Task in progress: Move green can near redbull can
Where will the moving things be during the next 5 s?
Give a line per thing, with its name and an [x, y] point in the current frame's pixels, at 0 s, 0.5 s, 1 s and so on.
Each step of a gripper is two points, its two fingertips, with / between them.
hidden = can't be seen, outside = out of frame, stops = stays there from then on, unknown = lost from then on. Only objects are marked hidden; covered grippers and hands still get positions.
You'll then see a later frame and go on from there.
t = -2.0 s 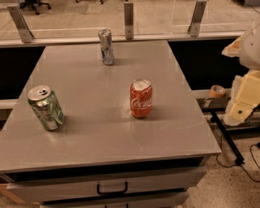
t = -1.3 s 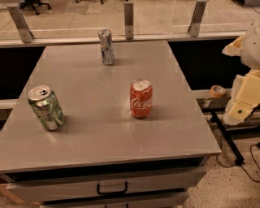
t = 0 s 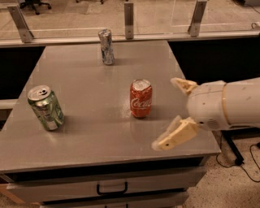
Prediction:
green soda can: [46, 108] [46, 108] [46, 108] [46, 108] [46, 108] [46, 108] [46, 108] [46, 108] [46, 108] [44, 109] [41, 111]
red Coca-Cola can: [141, 99] [141, 99] [141, 99] [141, 99] [121, 93] stops
robot gripper with yellow fingers: [154, 146]/[172, 80] [142, 143]/[161, 75] [128, 148]/[155, 80] [112, 148]/[154, 92] [80, 139]/[128, 89] [73, 143]/[121, 90] [50, 153]/[101, 95] [36, 149]/[88, 93] [21, 145]/[74, 91] [21, 136]/[64, 92] [22, 127]/[53, 93]

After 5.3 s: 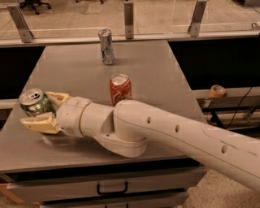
green soda can: [39, 112] [40, 102] [50, 78] [74, 52] [91, 38] [104, 31] [115, 25] [129, 25] [138, 34] [137, 40] [135, 43]
robot gripper with yellow fingers: [22, 121]/[45, 94] [26, 108]/[47, 86] [37, 82]/[58, 64] [62, 54]/[85, 38] [80, 40]/[102, 24] [94, 32]/[116, 18] [105, 26]/[126, 12] [120, 26]/[140, 12] [129, 34]/[147, 22] [128, 40]/[146, 28] [127, 43]/[144, 32]

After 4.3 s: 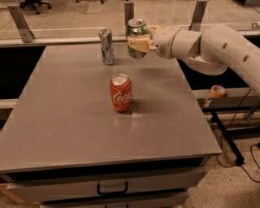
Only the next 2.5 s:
green soda can: [137, 39] [136, 42] [132, 46] [128, 50] [124, 52] [122, 52]
robot gripper with yellow fingers: [128, 39]/[146, 27] [127, 42]/[145, 31] [124, 46]/[141, 36] [120, 50]/[136, 40] [113, 56]/[133, 41] [107, 61]/[132, 41]

